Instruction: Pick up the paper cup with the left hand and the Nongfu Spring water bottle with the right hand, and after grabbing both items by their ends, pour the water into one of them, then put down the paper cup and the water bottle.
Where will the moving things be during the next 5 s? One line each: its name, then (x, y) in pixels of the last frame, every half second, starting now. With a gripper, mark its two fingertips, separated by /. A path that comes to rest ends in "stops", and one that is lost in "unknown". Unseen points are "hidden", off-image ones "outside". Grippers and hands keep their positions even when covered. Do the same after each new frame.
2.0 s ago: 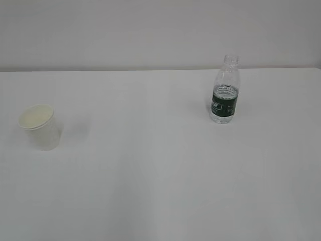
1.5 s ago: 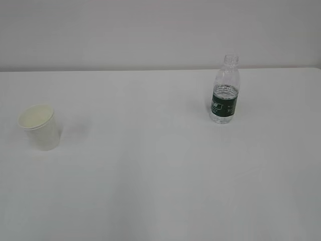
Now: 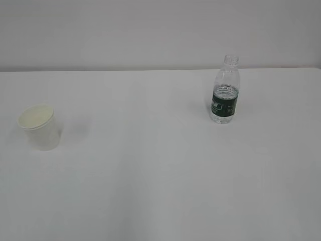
robot's left gripper: outside outside outside outside outside outside outside outside outside outside outside/(8, 101)
robot's right gripper: outside outside outside outside outside outside outside (301, 46)/outside (279, 74)/(307, 71) (264, 88)/(290, 83) (254, 126)/(278, 121)

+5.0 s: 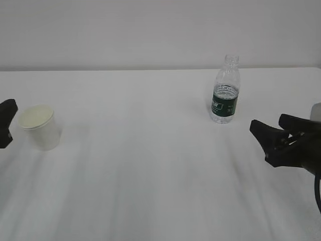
robot's left gripper: outside/(10, 103) (8, 128)/(32, 129) (12, 131)/(35, 133) (14, 131)/(36, 134) (15, 131)/(38, 134) (16, 131)/(39, 134) (16, 131)/(39, 134) (16, 131)/(39, 134) (21, 139)/(43, 142) (26, 147)/(47, 151) (26, 147)/(48, 151)
robot's right gripper: (254, 126)/(278, 121) (259, 124)/(285, 118) (261, 132)/(290, 128) (234, 142)/(259, 137) (230, 131)/(254, 127) (227, 120)/(252, 115) (221, 118)/(244, 114) (217, 114)/(240, 110) (216, 101)/(237, 98) (214, 101)/(235, 97) (212, 101)/(233, 97)

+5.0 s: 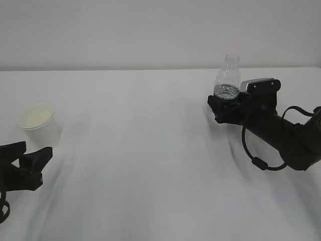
clear water bottle with green label: (226, 91) (223, 91) (225, 91) (226, 90) (226, 90) (227, 90) (227, 91) (231, 92) (243, 91) (248, 91) (250, 89)
robot's left gripper: (26, 147)/(48, 151) (27, 147)/(48, 151) (28, 147)/(49, 151) (29, 147)/(50, 152) (29, 148)/(49, 151) (29, 148)/(49, 151) (30, 148)/(49, 152) (30, 148)/(49, 152) (30, 148)/(49, 152) (15, 145)/(48, 149) (15, 141)/(48, 141)
robot's right gripper: (212, 101)/(233, 97) (209, 108)/(229, 103) (211, 106)/(230, 102) (212, 105)/(231, 101) (214, 104)/(229, 102) (215, 104)/(228, 102) (213, 104)/(226, 101) (217, 108)/(231, 104) (228, 107)/(243, 102) (233, 115)/(249, 110) (235, 106)/(251, 101)

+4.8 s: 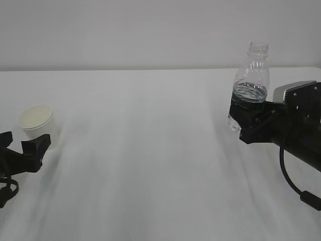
white paper cup: (40, 128) (40, 128) (40, 128) (40, 128) (40, 128) (40, 128) (37, 128) (32, 127) (31, 127) (31, 126) (31, 124)
clear water bottle with green label: (250, 90) (250, 86) stops
robot's left gripper: (12, 137)/(45, 138) (18, 143)/(51, 143) (24, 141)/(55, 140) (23, 137)/(53, 135) (23, 136)/(54, 133) (27, 136)/(57, 133) (24, 134)/(54, 130) (24, 128)/(53, 124) (21, 128)/(49, 124) (22, 128)/(48, 124) (24, 127)/(46, 124)
robot's right gripper: (234, 110)/(250, 105) (235, 103)/(251, 98) stops

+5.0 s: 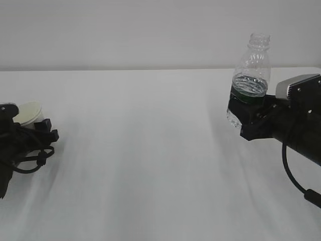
white paper cup: (31, 124) (31, 124) (35, 124) (59, 124) (74, 117) (95, 119) (123, 126) (142, 136) (148, 141) (159, 146) (175, 151)
clear water bottle with green label: (249, 84) (249, 84) (249, 84) (249, 84) (249, 84) (250, 85) (254, 80) (261, 73) (270, 80) (280, 86) (289, 84)
robot's left gripper: (24, 127)/(46, 124) (26, 126)/(46, 123) (29, 126)/(48, 123) (56, 124)/(73, 126) (75, 115)/(90, 120) (102, 117)/(114, 124) (129, 119)/(139, 128) (150, 133)/(159, 144) (151, 135)/(160, 146) (167, 137)/(175, 150) (180, 146)/(188, 161)
robot's right gripper: (233, 104)/(249, 98) (233, 104)/(249, 98) (233, 104)/(249, 98) (233, 104)/(249, 98) (233, 104)/(249, 98) (233, 104)/(249, 98) (238, 98)/(254, 92) (244, 95)/(261, 88) (249, 106)/(266, 99) (260, 108)/(279, 100) (269, 108)/(289, 100)

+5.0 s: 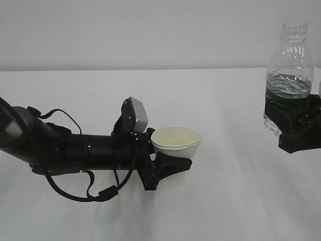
white paper cup: (175, 151) (194, 155) (197, 153) (202, 154) (207, 156) (210, 156) (209, 154) (209, 154) (209, 154) (211, 157) (215, 161)
clear water bottle with green label: (289, 84) (288, 92) (283, 96) (286, 95) (288, 94) (288, 95) (286, 98) (284, 102) (281, 104) stops
robot's left gripper: (180, 146)/(188, 161) (198, 150)/(206, 166) (201, 146)/(209, 162) (204, 140)/(213, 156) (205, 142)/(213, 157) (214, 149)/(222, 166) (214, 147)/(222, 164) (213, 148)/(222, 164) (213, 148)/(222, 164) (214, 150)/(222, 167) (220, 153)/(228, 171)
robot's right gripper: (269, 108)/(289, 100) (273, 115)/(293, 104) (274, 119)/(292, 104) (280, 117)/(299, 101) (286, 109)/(304, 91) (290, 111)/(305, 91) (291, 113)/(304, 91) (292, 113)/(303, 91) (290, 114)/(300, 91) stops

